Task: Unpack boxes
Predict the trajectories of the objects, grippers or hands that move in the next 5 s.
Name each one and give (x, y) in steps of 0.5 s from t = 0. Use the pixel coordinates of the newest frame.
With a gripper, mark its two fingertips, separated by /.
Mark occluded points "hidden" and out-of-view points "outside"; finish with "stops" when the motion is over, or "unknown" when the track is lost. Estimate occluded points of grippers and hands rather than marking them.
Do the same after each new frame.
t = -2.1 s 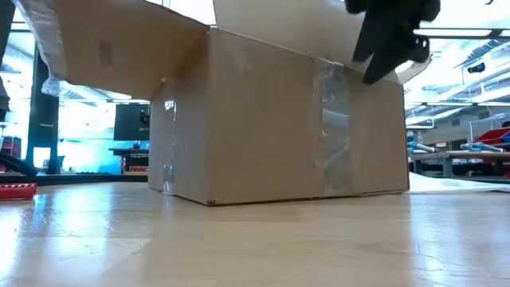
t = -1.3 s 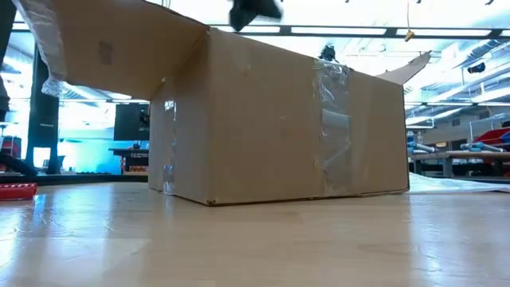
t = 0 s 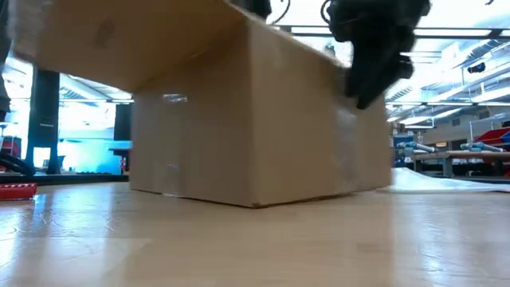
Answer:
brown cardboard box: (241, 110) (227, 108) (227, 107) (224, 108) (215, 112) (179, 115) (158, 114) (158, 112) (158, 112) (158, 112) (161, 106)
left gripper: (260, 52)/(266, 49) (250, 48)/(257, 45) outside outside (265, 10)/(271, 8) outside outside (233, 12)/(237, 10) (232, 19)/(236, 16) (232, 23)/(236, 20) outside
right gripper: (349, 96)/(361, 109) (328, 84)/(341, 99) outside (294, 66)/(307, 72) (326, 95)/(336, 99) (297, 109)/(309, 113) (287, 89)/(303, 94) (322, 85)/(339, 89) (348, 135)/(363, 136) (357, 174)/(369, 173) (354, 169)/(362, 169)

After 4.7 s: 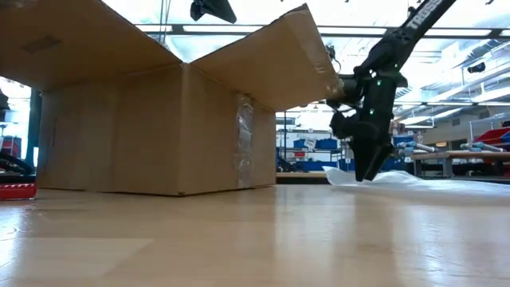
brown cardboard box: (158, 112) (163, 103) (170, 100) stops
bubble wrap sheet: (414, 183) (406, 186) (402, 187) (402, 187) (405, 185) (410, 183) (422, 128) (414, 70) (374, 57) (350, 65) (337, 76)
right gripper: (359, 181)/(370, 180) (351, 161)/(357, 161) (356, 151)/(363, 153) (376, 168)/(387, 170) (383, 175)/(393, 177) (380, 169)/(384, 170) (375, 83)/(379, 84) outside outside outside outside

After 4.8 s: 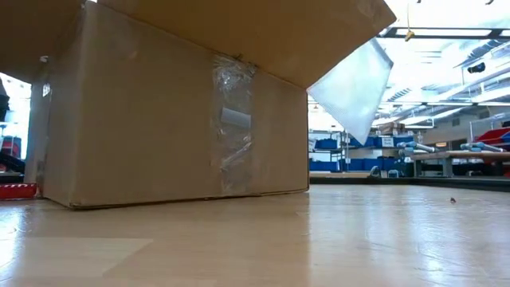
bubble wrap sheet: (336, 77) (338, 75) (340, 73) (342, 71) (348, 68) (356, 63) (365, 58) (372, 48) (355, 58) (331, 70) (328, 60)

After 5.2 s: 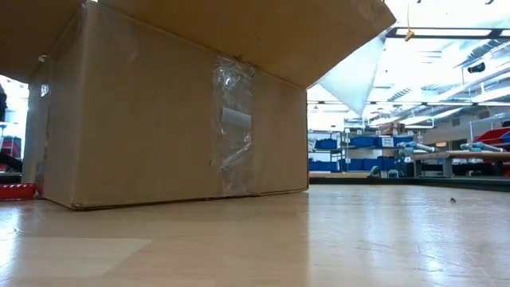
bubble wrap sheet: (327, 56) (304, 45) hidden hidden hidden hidden hidden hidden hidden hidden hidden

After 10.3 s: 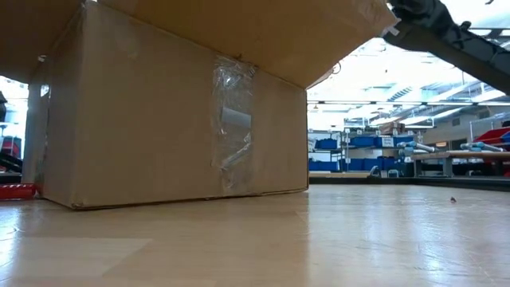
brown cardboard box: (172, 100) (174, 99) (176, 99) (179, 99) (183, 99) stops

